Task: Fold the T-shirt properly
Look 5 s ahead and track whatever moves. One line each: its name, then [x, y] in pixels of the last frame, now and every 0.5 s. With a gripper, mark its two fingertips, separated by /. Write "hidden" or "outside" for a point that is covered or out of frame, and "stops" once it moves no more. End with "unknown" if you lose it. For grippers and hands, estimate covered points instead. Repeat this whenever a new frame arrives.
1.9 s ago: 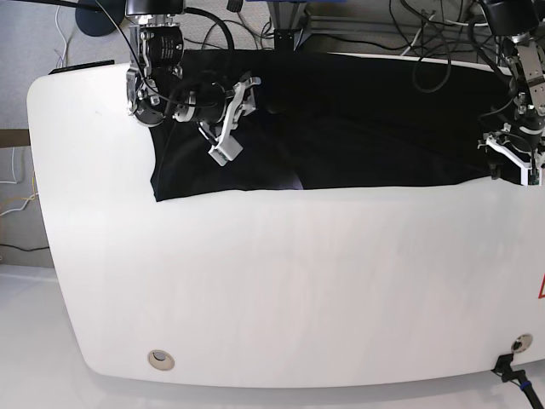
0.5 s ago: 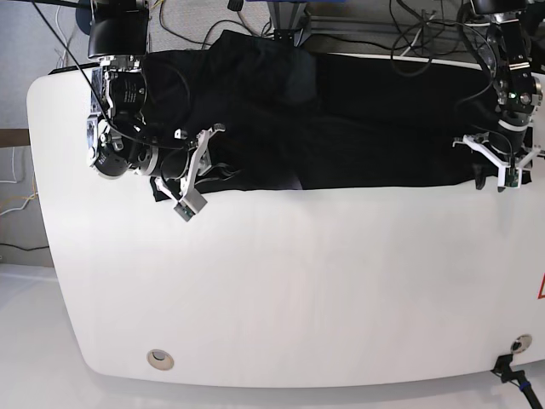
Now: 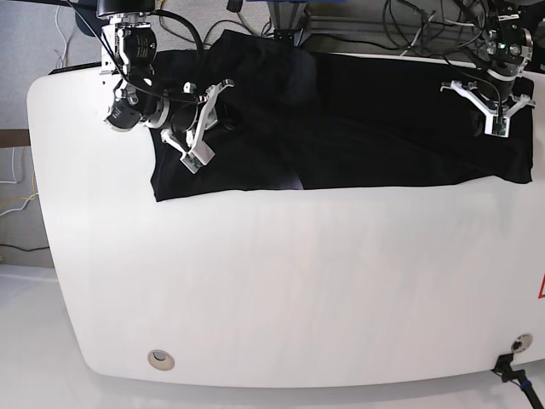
black T-shirt with sun print: [330, 119] [324, 150] [309, 174] [310, 174] [311, 175] [312, 175] [313, 175] [316, 176] stops
robot's left gripper: [479, 137]/[479, 137] [461, 167]/[461, 167] [467, 203]/[467, 203] [497, 242]/[469, 236] [515, 234]/[488, 232] [515, 228]/[489, 227] [497, 238]/[497, 238] [521, 206]/[520, 206] [535, 182]/[513, 177] outside/[518, 213] [534, 173]/[503, 186]
robot's right gripper: [241, 128]/[240, 129] [225, 155]/[224, 155] [210, 178]/[209, 178] [213, 178]/[213, 178] [213, 178]/[213, 178] [213, 178]/[213, 178] [213, 178]/[213, 178] [216, 179]/[215, 179] stops

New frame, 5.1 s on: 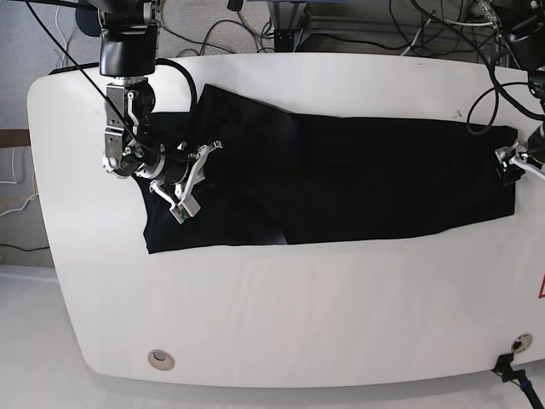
black T-shirt with sun print: [318, 176] [302, 177] [287, 177] [270, 177] [266, 177] [264, 177] [264, 177] [264, 177] [264, 177] [266, 175] [271, 171]
robot's left gripper: [531, 176]/[500, 187] [500, 186]/[489, 190] [457, 204]/[454, 203] [338, 207]/[334, 206] [313, 205]/[309, 205] [274, 210]/[248, 193] [355, 233]/[351, 230] [368, 212]/[368, 212] stops
robot's right gripper: [219, 180]/[218, 181] [219, 181]/[218, 181] [219, 181]/[218, 181] [222, 181]/[222, 181] [222, 181]/[222, 181] [223, 181]/[222, 181] [223, 181]/[222, 181] [197, 227]/[181, 233] [136, 202]/[113, 196] [190, 204]/[169, 200] [195, 190]/[193, 189]

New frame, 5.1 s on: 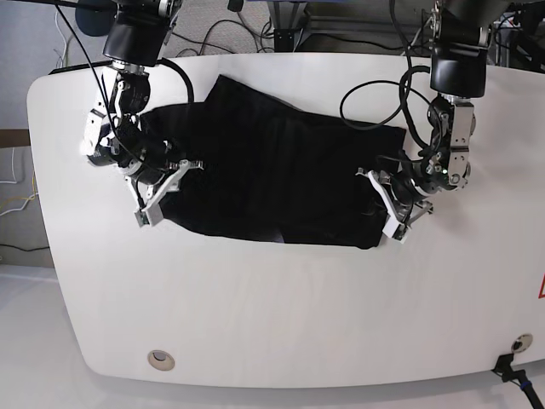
black T-shirt with sun print: [272, 170] [300, 181] [317, 183] [324, 185] [327, 184] [330, 182] [338, 183] [349, 185] [351, 185] [352, 183] [353, 180]
robot's left gripper: [370, 210]/[370, 210] [370, 210]/[370, 210] [370, 209]/[370, 209] [369, 210]/[369, 210] [370, 208]/[369, 208] [383, 183]/[383, 183] [384, 186]/[384, 185] [409, 197]/[409, 197] [430, 222]/[430, 222] [435, 224]/[434, 224] [455, 264]/[455, 264]
robot's right gripper: [197, 197]/[194, 197] [270, 215]/[267, 216] [311, 223]/[308, 224] [330, 232]/[327, 233] [334, 236]/[327, 239] [333, 236]/[326, 239] [383, 207]/[362, 219] [388, 232]/[361, 252] [287, 235]/[273, 245] [320, 207]/[319, 208] [398, 218]/[398, 218]

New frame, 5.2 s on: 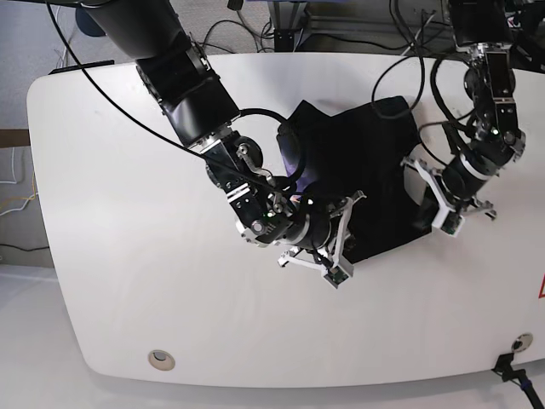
black T-shirt with sun print: [353, 179] [350, 185] [338, 187] [318, 176] [310, 167] [310, 170] [317, 175] stops
robot's left gripper: [422, 227]/[421, 227] [360, 158]/[360, 158] [373, 178]/[372, 178] [393, 229]/[393, 229] [365, 170]/[365, 170] [366, 198]/[366, 198] [377, 227]/[377, 227] [412, 215]/[412, 215] [412, 128]/[412, 128] [408, 35]/[408, 35] [382, 15]/[382, 15]
robot's right gripper: [353, 245]/[353, 245] [343, 255]/[342, 255] [300, 228]/[299, 228] [261, 187]/[260, 187] [270, 247]/[269, 248] [260, 208]/[259, 209] [234, 203]/[234, 203] [220, 221]/[219, 221] [183, 124]/[183, 124] [194, 16]/[193, 16] [199, 8]/[199, 9]

